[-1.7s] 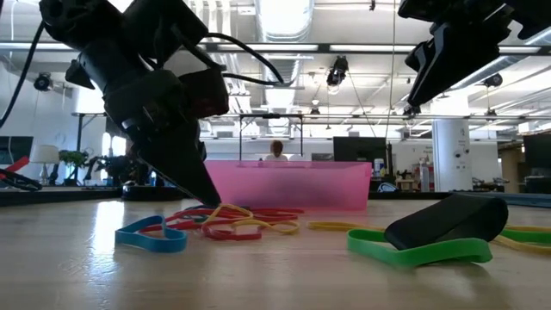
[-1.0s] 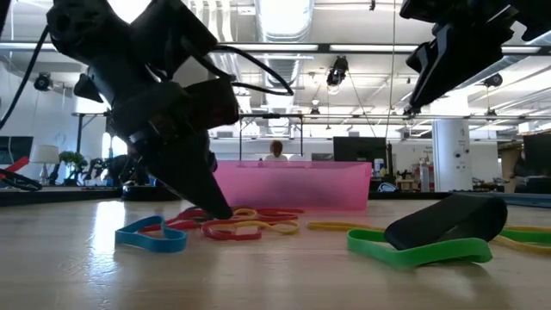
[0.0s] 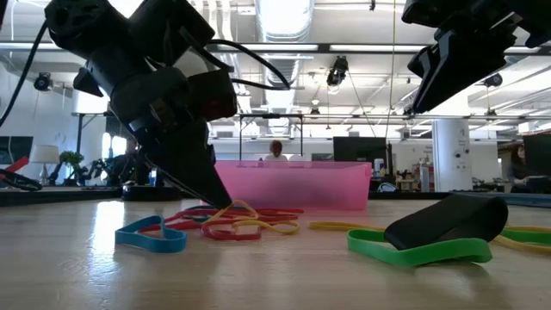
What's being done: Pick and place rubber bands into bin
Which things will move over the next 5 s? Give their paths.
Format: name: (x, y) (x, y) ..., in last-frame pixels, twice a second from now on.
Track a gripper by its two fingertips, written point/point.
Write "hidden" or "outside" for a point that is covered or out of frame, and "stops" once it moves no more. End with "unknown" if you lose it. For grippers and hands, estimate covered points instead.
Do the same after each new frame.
yellow rubber band: (251, 219) (251, 217) (253, 218) (257, 209) (261, 178) (261, 172) (261, 167) hidden hidden hidden hidden
robot's left gripper: (229, 208)/(228, 206) (237, 202)/(236, 199) (241, 222)/(240, 220) (248, 204)/(248, 204) (266, 77)/(266, 77) (255, 68)/(255, 68) (263, 116)/(263, 116) (259, 133)/(262, 133) (218, 127)/(215, 123) (186, 109)/(175, 102) (157, 146)/(144, 142)
robot's right gripper: (420, 112)/(416, 114) (420, 112)/(416, 114) (420, 112)/(416, 114) (421, 114)/(417, 116) (421, 115)/(417, 116) (417, 114)/(413, 115) (415, 113)/(411, 114) (404, 105)/(401, 106) (403, 110)/(400, 111) (344, 56)/(340, 58) (261, 138)/(259, 137)

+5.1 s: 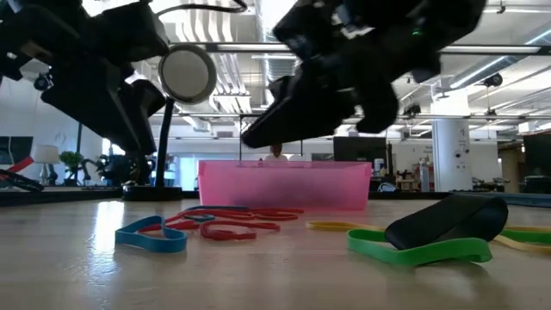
red rubber band: (205, 219) (205, 219) (205, 219) (205, 218) (205, 218) (198, 189) (219, 67) (263, 100) (277, 147) hidden hidden
robot's left gripper: (151, 153)/(137, 150) (139, 145)/(123, 140) (136, 141)/(121, 136) (138, 139)/(123, 134) (138, 139)/(123, 134) (138, 140)/(122, 135) (138, 139)/(122, 134) (139, 138)/(124, 133) (140, 137)/(125, 131) (161, 111)/(142, 101) (168, 170)/(143, 166)
robot's right gripper: (241, 143)/(239, 143) (210, 203)/(207, 199) (217, 211)/(215, 206) (223, 215)/(222, 212) (232, 219)/(232, 219) (228, 168)/(228, 168) (237, 53)/(237, 53) (270, 77)/(270, 77) (284, 131)/(285, 131) (295, 127)/(293, 129) (319, 116)/(311, 120)

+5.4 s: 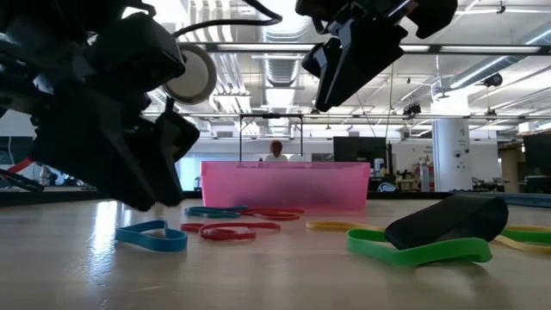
wide blue rubber band: (152, 237) (148, 232) (190, 170) (231, 108) (242, 130) hidden hidden hidden hidden hidden hidden
wide black rubber band: (448, 221) (448, 221) (448, 221) (448, 221) (448, 221) (448, 221) (448, 221) (448, 222) (450, 224) (452, 203) (453, 182)
robot's left gripper: (176, 207)/(152, 209) (170, 234)/(157, 236) (163, 218)/(163, 218) (239, 93)/(239, 93) (244, 119)/(244, 119) (241, 138)/(244, 141) (245, 138)/(248, 141) (249, 133)/(251, 136) (249, 133)/(252, 135) (251, 130)/(254, 132) (255, 125)/(258, 127)
robot's right gripper: (331, 106)/(322, 110) (337, 103)/(330, 107) (346, 102)/(339, 106) (376, 116)/(369, 119) (406, 115)/(397, 117) (408, 147)/(399, 149) (442, 126)/(426, 134) (464, 187)/(439, 192) (474, 201)/(429, 207) (476, 204)/(428, 211) (458, 212)/(454, 213)

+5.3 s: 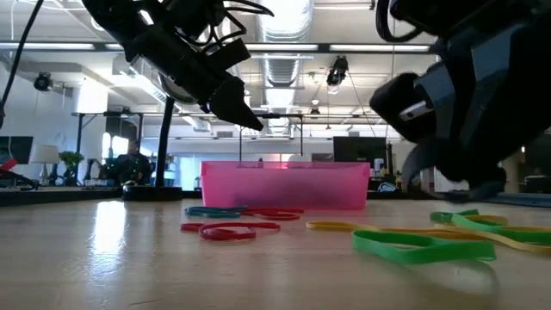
wide black rubber band: (454, 170) (355, 132) (316, 131) (319, 177) (321, 202) stops
robot's left gripper: (255, 125)/(258, 127) (244, 140)/(247, 142) (226, 161)/(228, 164) (228, 159)/(230, 162) (231, 164)/(230, 164) (232, 159)/(232, 161) (243, 111)/(242, 112) (194, 120)/(185, 115) (204, 173)/(199, 177) (203, 174)/(197, 175) (200, 204)/(192, 207)
robot's right gripper: (446, 174)/(446, 174) (325, 109)/(325, 109) (313, 139)/(313, 139) (312, 143)/(315, 142) (344, 152)/(340, 149) (348, 132)/(344, 124) (353, 118)/(351, 112) (357, 121)/(354, 116) (365, 115)/(360, 114) (379, 106)/(371, 107) (380, 105)/(373, 106)

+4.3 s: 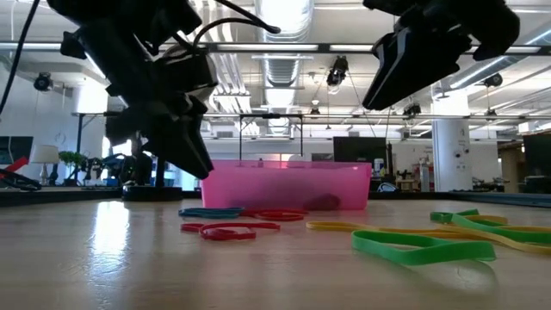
robot's left gripper: (209, 170)/(205, 174) (201, 189)/(194, 190) (197, 210)/(190, 213) (192, 214)/(185, 217) (179, 220)/(179, 220) (193, 184)/(193, 184) (236, 106)/(236, 106) (209, 174)/(209, 174) (203, 190)/(203, 190) (207, 197)/(207, 197) (216, 198)/(211, 202)
robot's right gripper: (372, 110)/(366, 110) (378, 104)/(371, 105) (381, 107)/(374, 107) (380, 106)/(374, 107) (380, 106)/(375, 106) (381, 105)/(376, 106) (381, 106)/(376, 107) (381, 107)/(377, 108) (382, 108)/(378, 109) stops

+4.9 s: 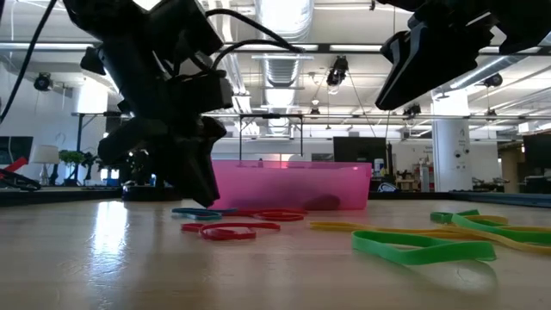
thin teal rubber band: (203, 214) (203, 213) (203, 213) (201, 214) (201, 214) (201, 205) (217, 166) (239, 116) (248, 118) (250, 148) (250, 158)
red rubber band: (266, 214) (266, 214) (266, 214) (266, 214) (266, 214) (257, 210) (244, 194) (243, 210) (243, 216) stops
robot's left gripper: (214, 199)/(209, 203) (218, 216)/(213, 220) (207, 227)/(201, 228) (216, 212)/(211, 214) (210, 216)/(210, 216) (217, 195)/(217, 195) (227, 120)/(227, 120) (242, 58)/(242, 58) (253, 63)/(253, 63) (253, 110)/(253, 110) (254, 114)/(254, 114)

